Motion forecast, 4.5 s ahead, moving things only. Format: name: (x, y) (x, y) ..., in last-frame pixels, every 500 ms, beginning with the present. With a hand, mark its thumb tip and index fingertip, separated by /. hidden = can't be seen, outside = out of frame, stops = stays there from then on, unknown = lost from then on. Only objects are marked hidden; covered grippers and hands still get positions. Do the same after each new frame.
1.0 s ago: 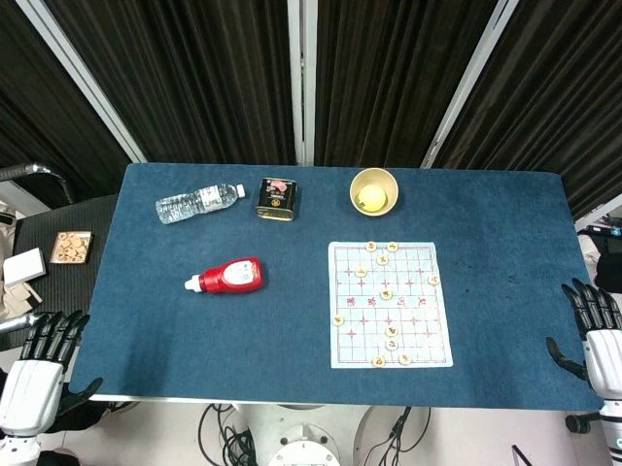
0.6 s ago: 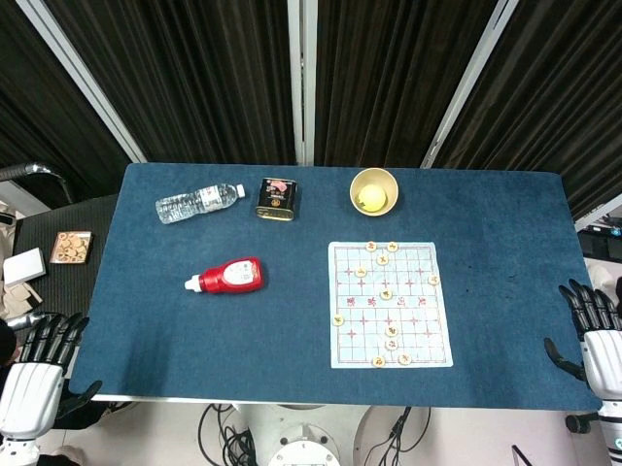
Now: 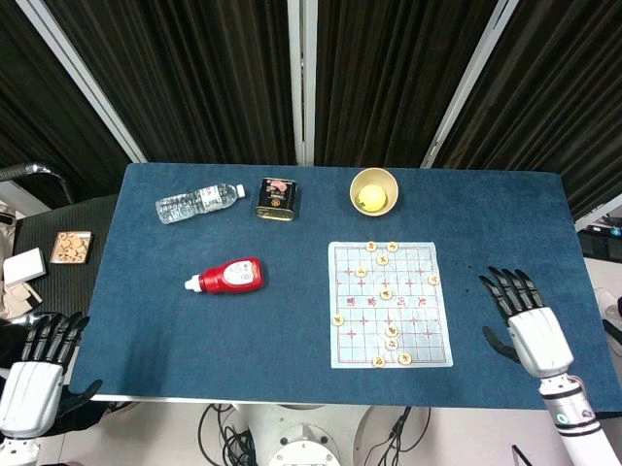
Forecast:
left robot hand: (101, 381)/(88, 317) (94, 386)/(79, 322) (91, 387)/(76, 323) (85, 388)/(66, 323) (83, 389)/(64, 323) (83, 389)/(63, 324) (81, 389)/(61, 325) (80, 389)/(60, 326) (80, 389)/(59, 325) (88, 385)/(73, 321)
right robot hand: (485, 328)/(480, 277) (380, 325)/(357, 284) (351, 327)/(330, 297) (344, 329)/(329, 308) (343, 328)/(333, 312) (342, 324)/(332, 308) (341, 318)/(330, 300) (339, 315)/(327, 293) (353, 304)/(337, 273) (469, 330)/(472, 279)

